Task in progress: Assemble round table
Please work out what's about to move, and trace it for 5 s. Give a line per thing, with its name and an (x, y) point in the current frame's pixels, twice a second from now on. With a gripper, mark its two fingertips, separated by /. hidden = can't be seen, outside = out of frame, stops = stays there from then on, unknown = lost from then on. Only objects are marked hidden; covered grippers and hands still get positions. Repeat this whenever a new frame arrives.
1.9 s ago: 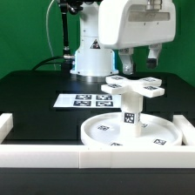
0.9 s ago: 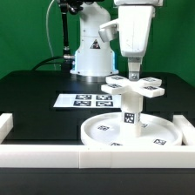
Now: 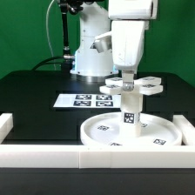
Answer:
gripper: (128, 90)/(131, 84) (128, 89)/(130, 84) (123, 89)/(137, 85) (121, 88)/(144, 87) (121, 86)/(144, 88) (122, 86)/(141, 88) (128, 85)/(136, 88) (131, 85)/(133, 89) (129, 72)/(138, 75) (127, 74)/(145, 76) (126, 75)/(156, 75)

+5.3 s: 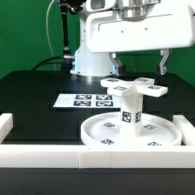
gripper: (123, 75)/(157, 74) (124, 79)/(158, 76) (127, 79)/(155, 76) (132, 79)/(151, 75) (136, 82)/(144, 77) (139, 84)/(134, 78) (138, 85)/(128, 79) (137, 91)/(127, 84) (133, 90)/(126, 85) (131, 90)/(128, 85) (124, 89)/(135, 85)

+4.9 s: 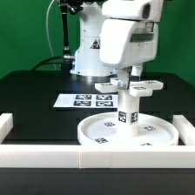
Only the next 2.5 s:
white cross-shaped table base: (129, 87) (133, 87) stops
gripper: (125, 89)/(132, 85) (124, 87)/(142, 86) (122, 87)/(144, 87) (121, 86)/(144, 88) (124, 85)/(143, 89) (121, 75)/(148, 78)

